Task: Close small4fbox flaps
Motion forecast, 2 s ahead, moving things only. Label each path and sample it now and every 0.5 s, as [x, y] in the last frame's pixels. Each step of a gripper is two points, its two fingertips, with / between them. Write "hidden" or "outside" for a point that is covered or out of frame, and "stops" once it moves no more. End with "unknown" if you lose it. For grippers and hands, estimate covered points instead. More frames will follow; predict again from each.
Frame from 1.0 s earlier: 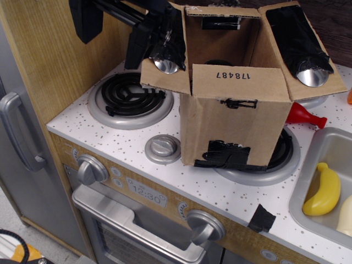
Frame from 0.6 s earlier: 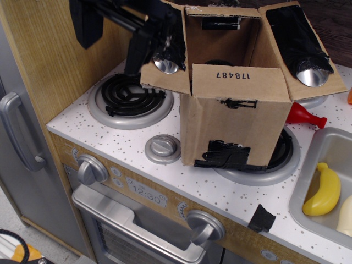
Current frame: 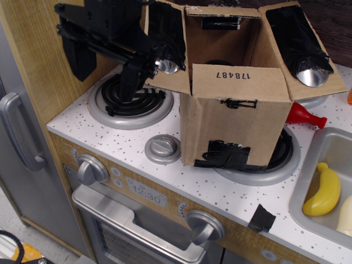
taped cardboard box flap: [166, 48] [166, 48] [167, 46] [175, 39] [189, 37]
black robot gripper: [83, 80]/[125, 102] [78, 91]/[117, 112] [86, 81]/[122, 102] [101, 55]/[138, 78] [127, 25]/[164, 50]

